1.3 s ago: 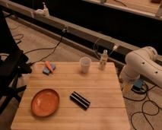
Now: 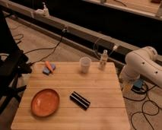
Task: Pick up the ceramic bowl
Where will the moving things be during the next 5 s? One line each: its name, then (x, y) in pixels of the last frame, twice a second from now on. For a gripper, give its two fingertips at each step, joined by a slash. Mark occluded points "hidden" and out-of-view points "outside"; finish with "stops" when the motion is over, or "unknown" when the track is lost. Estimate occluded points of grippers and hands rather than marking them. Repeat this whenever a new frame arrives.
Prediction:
robot's right gripper: (124, 92)/(121, 77) (124, 92)/(121, 77) (123, 91)/(120, 77) (101, 88)/(100, 74) (89, 84)/(89, 70) (84, 86)/(83, 73) (74, 87)/(74, 74) (62, 91)/(64, 79) (54, 92)/(57, 79) (51, 96)/(53, 82) (48, 97)/(49, 84)

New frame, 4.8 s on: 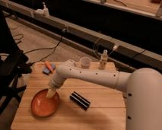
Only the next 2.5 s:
orange ceramic bowl: (45, 103) (45, 103) (45, 103) (46, 104) (50, 106) (45, 101)
robot's right gripper: (48, 97)/(49, 84) (49, 94)/(51, 82) (50, 97)/(52, 86) (50, 99)/(51, 92) (49, 93)/(49, 92) (44, 87)/(44, 86)

